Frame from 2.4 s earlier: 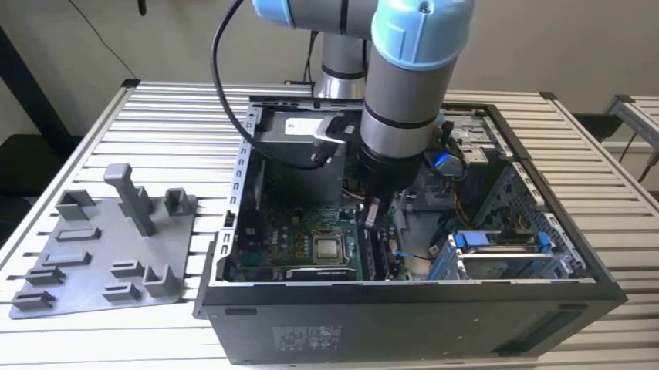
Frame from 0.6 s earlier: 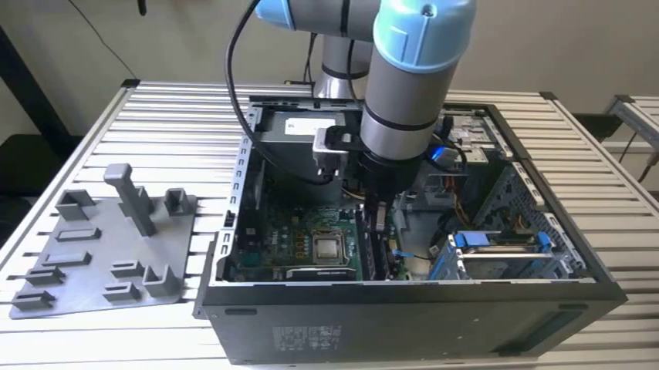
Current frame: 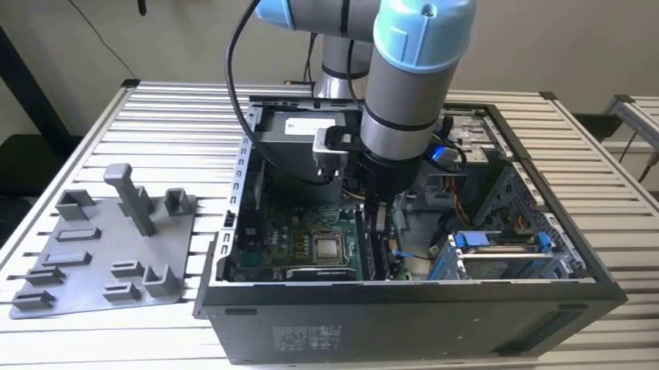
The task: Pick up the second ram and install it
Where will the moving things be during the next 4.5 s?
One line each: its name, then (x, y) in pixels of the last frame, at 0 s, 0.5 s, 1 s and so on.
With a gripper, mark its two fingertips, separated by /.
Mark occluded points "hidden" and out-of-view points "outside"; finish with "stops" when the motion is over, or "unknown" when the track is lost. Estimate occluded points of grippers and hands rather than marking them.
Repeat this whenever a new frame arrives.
gripper: (371, 228)/(371, 228) (371, 230)/(371, 230) (372, 234)/(372, 234) (372, 236)/(372, 236) (372, 238)/(372, 238) (371, 241)/(371, 242) (370, 243)/(370, 243) (372, 235)/(372, 235) (375, 226)/(375, 226) (375, 222)/(375, 223)

